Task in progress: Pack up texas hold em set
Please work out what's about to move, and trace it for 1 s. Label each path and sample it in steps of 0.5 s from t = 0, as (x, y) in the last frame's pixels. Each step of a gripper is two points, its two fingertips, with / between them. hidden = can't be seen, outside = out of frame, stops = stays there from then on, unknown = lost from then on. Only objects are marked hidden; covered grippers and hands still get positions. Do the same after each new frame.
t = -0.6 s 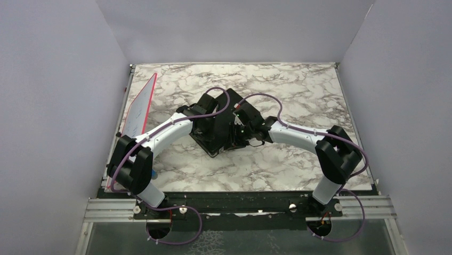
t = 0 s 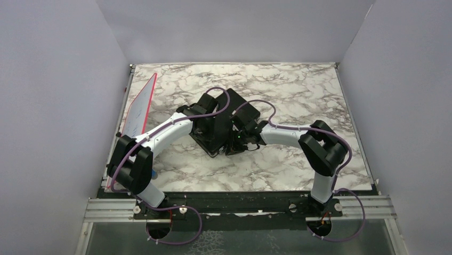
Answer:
robot's left gripper: (209, 140)/(210, 140) (212, 118)/(218, 119) (168, 87)/(192, 96)
robot's right gripper: (226, 154)/(228, 154) (245, 137)/(254, 137) (301, 108)/(314, 110)

